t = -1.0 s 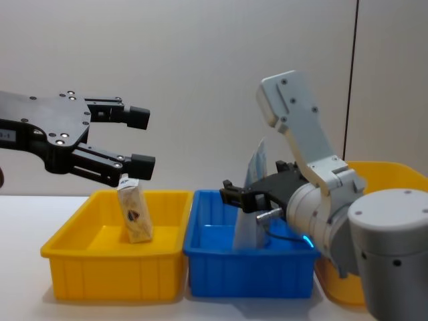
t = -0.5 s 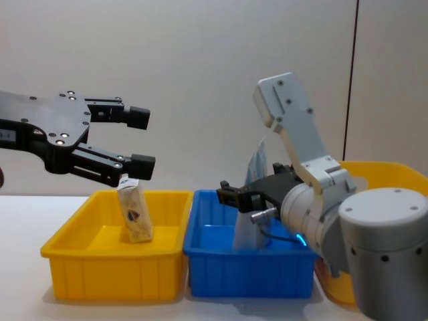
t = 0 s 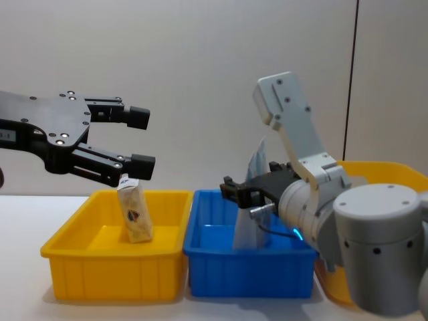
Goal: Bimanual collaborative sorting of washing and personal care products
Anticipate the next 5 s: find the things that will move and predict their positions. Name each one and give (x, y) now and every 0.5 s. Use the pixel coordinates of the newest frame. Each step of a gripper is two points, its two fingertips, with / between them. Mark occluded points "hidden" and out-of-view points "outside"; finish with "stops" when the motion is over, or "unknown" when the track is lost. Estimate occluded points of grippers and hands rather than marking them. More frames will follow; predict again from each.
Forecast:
white and light blue tube with red print: (250, 215) (254, 214) (269, 215) (274, 208) (281, 169) (300, 121) (328, 98) (349, 115) (399, 203) (407, 255) (416, 259)
right gripper: (227, 186)/(274, 170) (241, 178)/(265, 169) (254, 175)/(261, 171) (260, 164)/(267, 160) (270, 121)/(278, 117) (294, 73)/(302, 70) (324, 51)/(332, 47) (341, 74)/(349, 70) (348, 86)/(370, 80) (336, 81)/(381, 70) (344, 76)/(402, 62)

